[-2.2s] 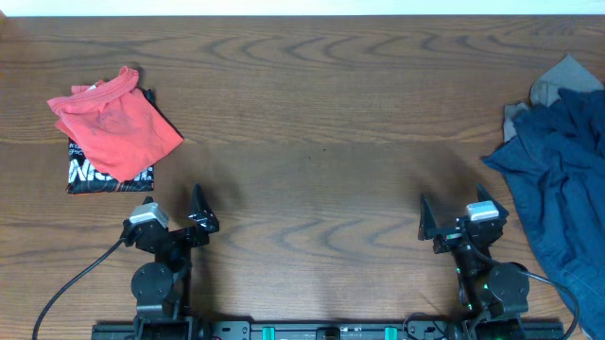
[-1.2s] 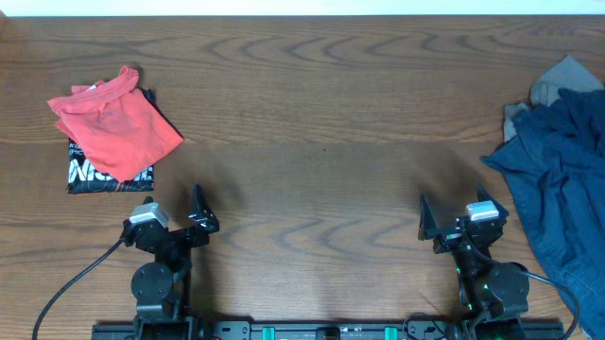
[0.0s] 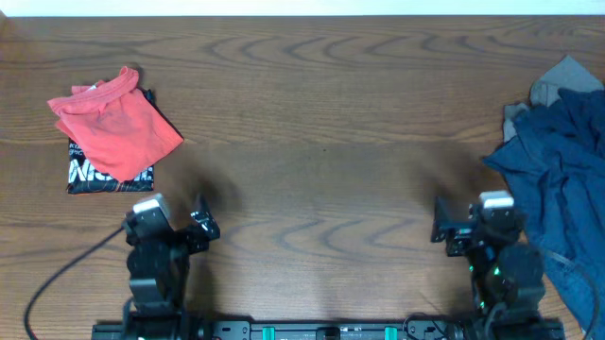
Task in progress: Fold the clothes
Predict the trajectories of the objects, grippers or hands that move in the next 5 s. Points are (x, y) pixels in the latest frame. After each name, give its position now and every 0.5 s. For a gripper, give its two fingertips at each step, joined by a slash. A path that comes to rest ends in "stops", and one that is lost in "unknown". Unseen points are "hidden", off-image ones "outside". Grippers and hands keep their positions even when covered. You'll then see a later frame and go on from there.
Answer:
navy blue shorts: (562, 184) (562, 184) (562, 184) (562, 184) (562, 184) (518, 164) (472, 149) (452, 146) (452, 146) (430, 146) (374, 144)
robot's left gripper: (156, 210)/(200, 195) (154, 192)/(200, 175) (160, 194)/(205, 178) (159, 194)/(205, 178) (159, 194)/(205, 178) (159, 188)/(204, 172) (159, 181)/(204, 163) (228, 186)/(266, 171) (319, 209)/(355, 196) (383, 223)/(389, 222) (281, 149)/(282, 149)
robot's right gripper: (438, 197)/(492, 192) (455, 161)/(509, 160) (486, 170)/(530, 174) (511, 174)/(517, 174) (519, 163)/(519, 163) (455, 75)/(455, 75) (335, 86)/(378, 70) (467, 117)/(521, 128) (492, 137)/(547, 153) (492, 138)/(547, 154) (492, 142)/(546, 158)

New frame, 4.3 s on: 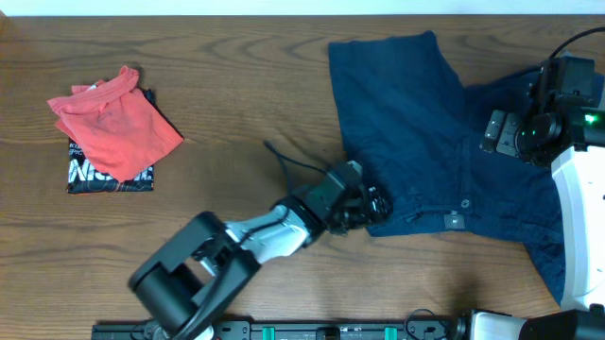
navy blue shorts: (452, 146) (396, 145) (341, 143) (307, 142) (307, 142) (307, 142) (306, 146) (303, 153) (300, 160) (301, 151) (302, 138)
robot's left gripper: (367, 217)/(395, 209) (349, 204)/(350, 203) (190, 122)/(216, 97) (241, 244)/(274, 213) (271, 275)/(297, 238) (274, 259)/(285, 232) (267, 260)/(268, 258) (252, 258)/(253, 257) (243, 263)/(244, 262) (245, 255)/(246, 254) (220, 196)/(221, 195)
robot's right gripper: (492, 138)/(547, 154) (492, 139)/(547, 155) (486, 142)/(539, 158) (475, 146)/(527, 162) (470, 151)/(521, 167) (470, 152)/(521, 168) (458, 169)/(506, 186) (411, 214)/(449, 235) (428, 225)/(428, 225) (461, 175)/(461, 175) (423, 105)/(423, 105)

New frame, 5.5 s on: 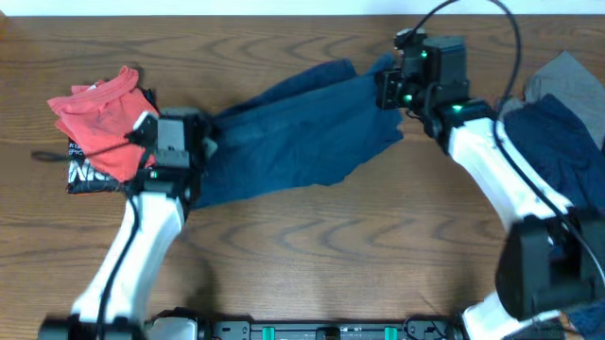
navy blue shorts: (295, 133) (290, 130) (289, 129) (318, 145) (330, 157) (333, 160) (329, 167) (323, 177) (318, 187) (318, 186) (324, 185)
robot's left gripper: (189, 142)/(190, 140) (172, 148)/(194, 116) (183, 181)/(206, 151) (222, 202)/(237, 189) (219, 164)/(253, 148) (219, 149)/(249, 135) (246, 137)/(247, 136) (234, 188)/(235, 187) (214, 216)/(215, 215) (205, 230)/(222, 217) (211, 194)/(229, 180)
robot's right gripper: (377, 75)/(377, 75) (351, 88)/(388, 87) (369, 130)/(384, 130) (423, 170)/(423, 170) (442, 164)/(462, 169) (447, 153)/(467, 158) (434, 113)/(453, 117) (413, 115)/(431, 119) (409, 133)/(429, 136) (402, 141)/(418, 141) (423, 182)/(440, 183)

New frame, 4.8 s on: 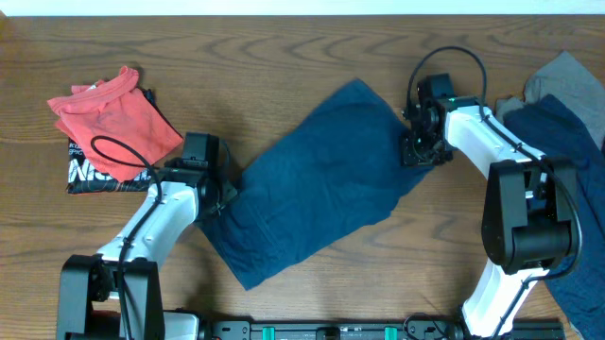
navy blue shorts: (318, 185) (337, 184) (345, 183) (341, 180) (324, 165) (315, 158) (320, 165) (325, 171) (341, 170) (348, 172) (349, 171)
robot's left gripper: (209, 207)/(226, 194) (206, 206)/(240, 181) (234, 236)/(262, 213) (245, 217)/(246, 216) (232, 162)/(233, 161) (246, 151)/(246, 150) (259, 142)/(260, 141) (267, 139)/(268, 138) (330, 143)/(331, 142) (344, 138)/(366, 132) (285, 110)/(307, 102)
robot's right gripper: (405, 165)/(420, 164) (452, 190)/(471, 194) (454, 175)/(474, 181) (444, 163)/(453, 165) (363, 161)/(363, 161) (297, 191)/(297, 191) (286, 202)/(292, 198) (393, 163)/(400, 162) (378, 185)/(383, 185) (394, 204)/(404, 203) (402, 149)/(411, 149)

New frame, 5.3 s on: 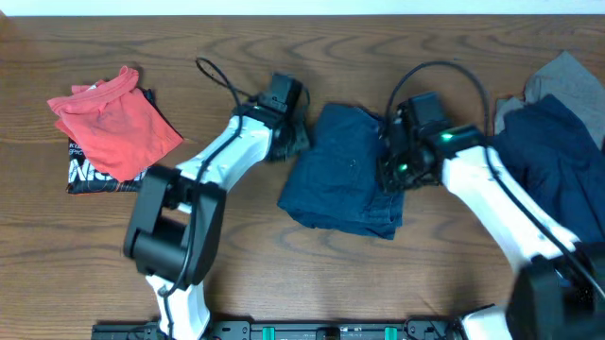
navy blue shorts: (346, 171) (363, 173) (379, 158) (374, 162) (369, 169) (369, 171) (370, 172) (371, 173) (257, 152) (143, 130) (127, 128)
robot's left gripper: (285, 152)/(305, 146) (289, 216)/(301, 214) (290, 125)/(317, 121) (308, 126)/(328, 125) (291, 196)/(295, 196) (284, 147)/(326, 144) (302, 146)/(340, 144) (333, 151)/(334, 151) (178, 84)/(179, 84) (50, 140)/(76, 102) (180, 130)/(215, 106)
robot's right gripper: (377, 185)/(384, 184) (400, 180)/(414, 180) (403, 151)/(423, 151) (396, 171)/(416, 172) (396, 180)/(418, 180) (401, 166)/(430, 165) (400, 167)/(431, 166) (399, 173)/(431, 172) (417, 143)/(457, 142) (417, 148)/(459, 146) (418, 146)/(464, 148)

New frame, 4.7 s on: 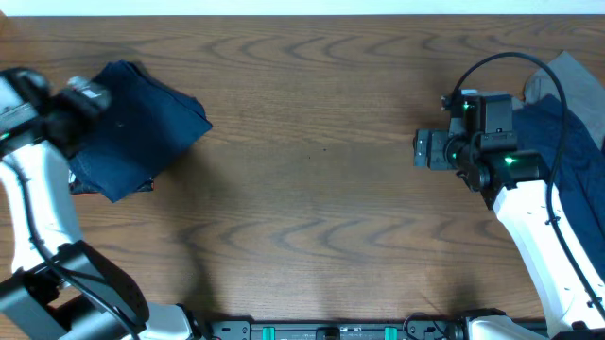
robot's left gripper: (87, 124)/(112, 89) (199, 178)/(242, 161) (192, 175)/(241, 168) (174, 221)/(224, 216) (174, 236)/(223, 230) (174, 238)/(223, 232) (174, 238)/(224, 232) (174, 238)/(224, 232) (172, 239)/(222, 233) (160, 218)/(203, 203) (159, 197)/(203, 187)
robot's right gripper: (415, 140)/(461, 140) (430, 156)/(478, 160) (457, 178)/(513, 183) (455, 233)/(510, 240) (455, 235)/(510, 242) (447, 203)/(502, 199) (427, 194)/(479, 186) stops

